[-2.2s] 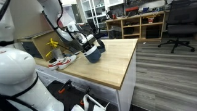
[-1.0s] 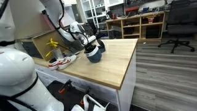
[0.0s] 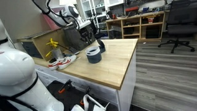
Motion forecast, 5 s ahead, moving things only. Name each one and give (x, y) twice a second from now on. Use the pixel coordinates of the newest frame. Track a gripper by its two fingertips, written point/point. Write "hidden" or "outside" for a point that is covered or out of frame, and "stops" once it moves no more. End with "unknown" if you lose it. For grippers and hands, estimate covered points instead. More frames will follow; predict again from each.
gripper: (91, 43)/(90, 44) (91, 43)/(90, 45) (93, 52)/(91, 53) (95, 54)/(91, 56) (96, 53)/(90, 57) (96, 53)/(90, 57) (95, 54)/(92, 56) (95, 54)/(91, 57) (95, 55)/(91, 57) (93, 56)/(93, 56) (93, 53)/(93, 53)

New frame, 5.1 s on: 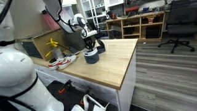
gripper: (93, 52)/(93, 52) (92, 47)/(92, 47) (91, 49)/(91, 49) (93, 47)/(88, 49) (94, 44)/(86, 48) (94, 44)/(86, 47) (94, 44)/(86, 47) (94, 44)/(86, 47) (94, 44)/(86, 48) (96, 47)/(88, 50) (95, 51)/(91, 52)

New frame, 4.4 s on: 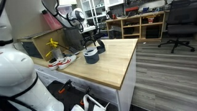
blue fabric basket with white rim: (91, 55) (89, 56) (89, 56) (89, 57) (89, 57) (89, 57) (90, 57) (93, 59) (99, 62) (105, 62) (105, 64)
gripper: (95, 46)/(87, 49) (96, 50)/(91, 52) (93, 51)/(93, 51) (98, 47)/(93, 49) (100, 48)/(91, 50) (98, 53)/(90, 55) (98, 54)/(95, 54) (98, 56)/(98, 56) (107, 57)/(107, 57) (113, 57)/(113, 58) (114, 58)/(112, 59)

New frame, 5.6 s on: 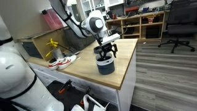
gripper: (115, 57)/(107, 61) (115, 54)/(105, 59) (115, 52)/(104, 58) (105, 50)/(97, 56) (101, 52)/(96, 57) (105, 51)/(103, 55) (107, 53)/(104, 58) (105, 56)/(101, 61) (105, 55)/(101, 60) (105, 56)/(101, 61) (106, 58)/(102, 62)

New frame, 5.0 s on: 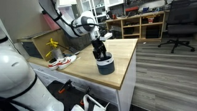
gripper: (106, 58)/(102, 62) (105, 58)/(101, 63) (105, 58)/(102, 62) (105, 58)/(103, 61) (106, 57)/(103, 60) (106, 57)/(104, 60) (105, 60)/(103, 63) (105, 61)/(103, 64) (105, 62)/(103, 65) stops

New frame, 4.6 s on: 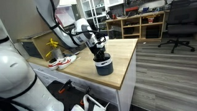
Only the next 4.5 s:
blue fabric basket with white rim: (104, 64) (104, 64) (104, 65) (104, 66) (102, 67) (101, 66) (101, 66) (101, 65) (100, 65) (98, 65)
gripper: (105, 62)/(103, 65) (105, 63)/(104, 65) (106, 64)/(105, 66) (106, 67)/(106, 68) (106, 69)/(106, 70) (104, 68)/(104, 68) (103, 61)/(103, 61) (103, 58)/(102, 59) (101, 63)/(96, 67) (102, 61)/(94, 66)

